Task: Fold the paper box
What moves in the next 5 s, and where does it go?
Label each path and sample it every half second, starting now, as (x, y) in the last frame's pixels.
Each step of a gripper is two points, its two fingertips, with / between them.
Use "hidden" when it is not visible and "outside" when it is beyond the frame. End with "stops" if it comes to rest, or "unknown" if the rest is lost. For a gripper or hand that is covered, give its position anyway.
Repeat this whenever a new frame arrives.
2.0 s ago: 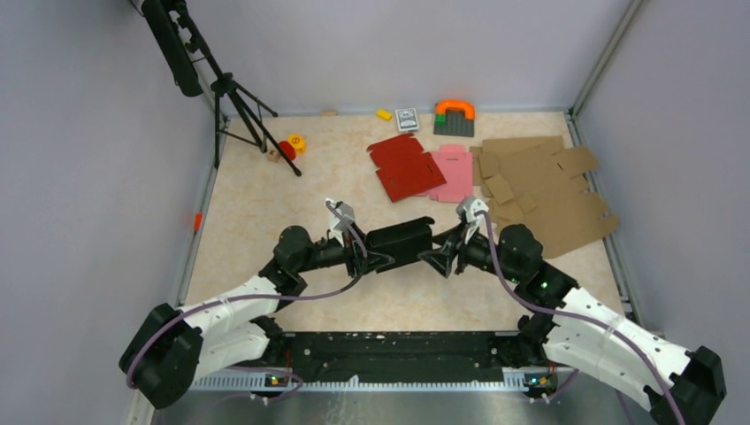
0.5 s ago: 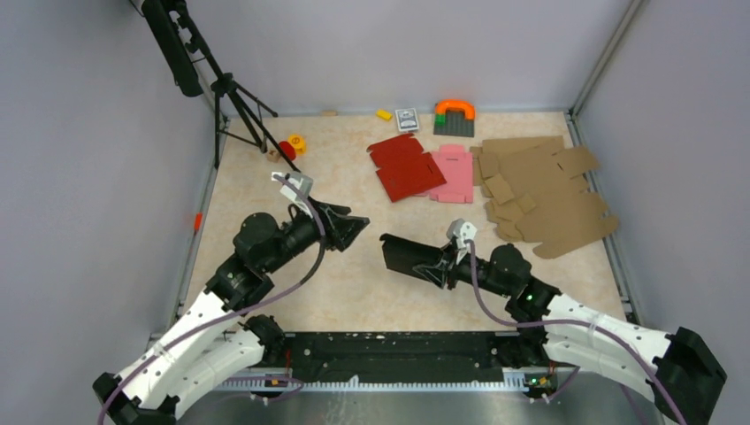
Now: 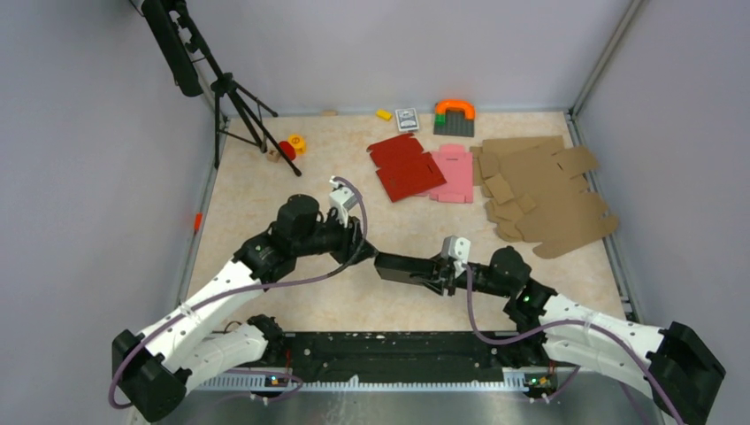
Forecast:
robot's right gripper: (410, 275)/(412, 265) (409, 276)/(411, 267) (409, 275)/(412, 266) (410, 273)/(412, 264) (400, 270)/(403, 262) (392, 270)/(396, 259) (398, 269)/(410, 248) (407, 270)/(413, 258) (409, 271)/(413, 263) stops

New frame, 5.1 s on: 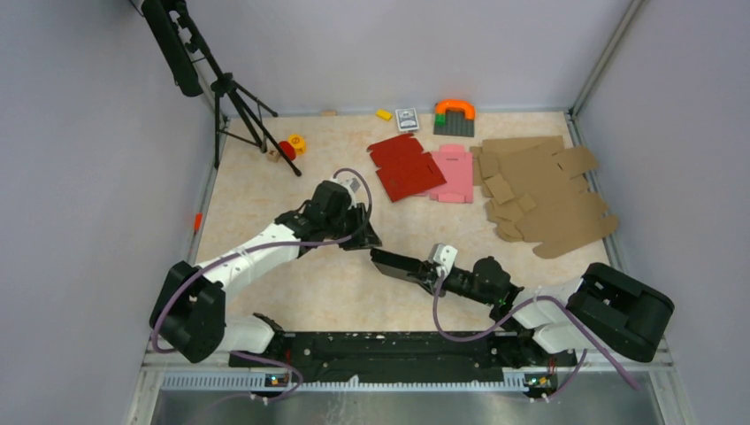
robot's left gripper: (374, 244)/(380, 243) (373, 250)/(379, 248) (375, 252)/(379, 251) (375, 254)/(378, 252) (369, 256)/(377, 253) (362, 260)/(386, 254) (351, 243)/(374, 244) (364, 243)/(380, 260) (382, 249)/(385, 262) (391, 262)/(393, 282) (397, 274)/(398, 281)

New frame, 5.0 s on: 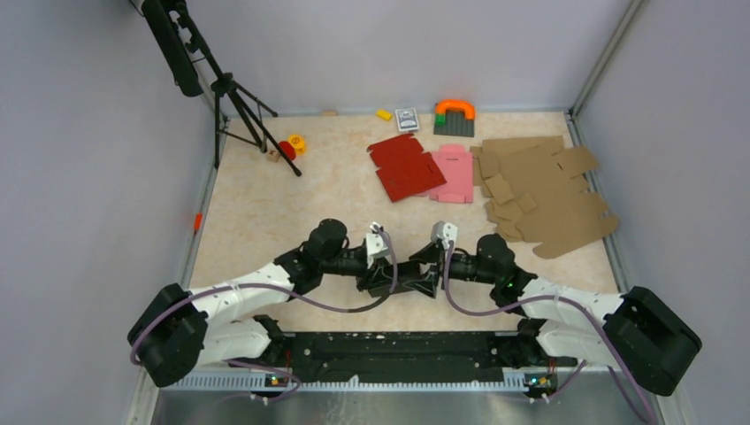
black paper box: (397, 278) (390, 268) (396, 261) (398, 259) stops
robot's left gripper: (397, 274)/(398, 281) (393, 265)/(395, 272) (399, 259)/(401, 266) (401, 257)/(403, 264) (402, 257)/(404, 263) (403, 254)/(405, 261) (403, 256)/(405, 262) (401, 260)/(402, 265) stops
robot's right gripper: (403, 280)/(409, 257) (417, 248)/(432, 235) (420, 256)/(429, 249) (422, 248)/(428, 243) (423, 245)/(426, 243) (425, 241)/(426, 241) (426, 242)/(426, 242) (424, 244)/(425, 244) stops

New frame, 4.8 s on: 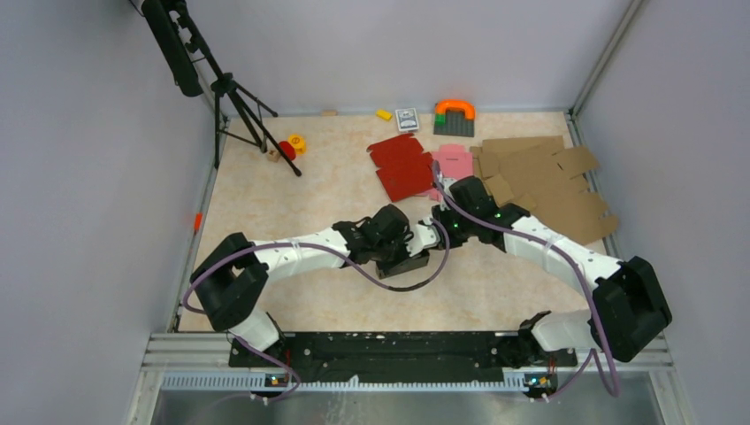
robot's left gripper: (401, 262)/(403, 268) (401, 262)/(403, 268) (402, 265)/(404, 271) (400, 268)/(402, 274) (398, 269)/(401, 275) (394, 270)/(396, 277) (400, 269)/(402, 275) (404, 269)/(406, 275) (401, 270)/(403, 276) (404, 268)/(409, 285) (398, 261)/(405, 279)
robot's right gripper: (425, 247)/(426, 246) (430, 252)/(431, 252) (432, 253)/(443, 251) (432, 250)/(442, 246) (431, 249)/(431, 249) (417, 253)/(418, 253) (426, 253)/(427, 253) (427, 245)/(431, 243) (426, 248)/(433, 245) (427, 252)/(436, 249) (425, 256)/(434, 253)

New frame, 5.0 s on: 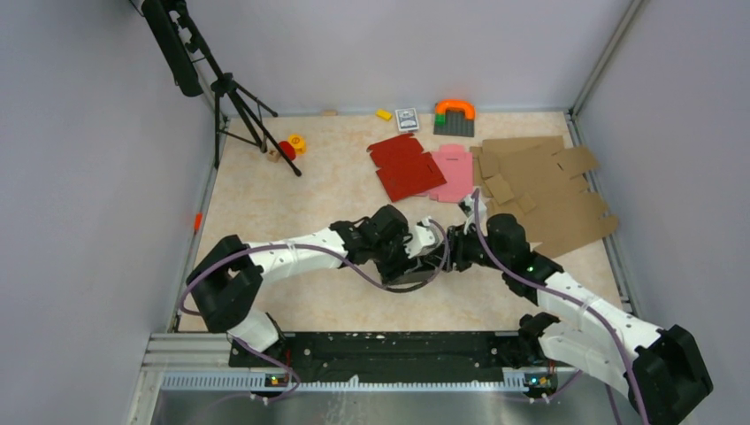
robot's right gripper: (425, 257)/(434, 253) (425, 262)/(436, 257) (427, 254)/(436, 249) (426, 255)/(432, 251) (427, 248)/(434, 244) (428, 247)/(429, 246) (427, 248)/(427, 248) (427, 252)/(427, 252) (432, 259)/(434, 258) (426, 234)/(434, 231) (420, 247)/(431, 246)

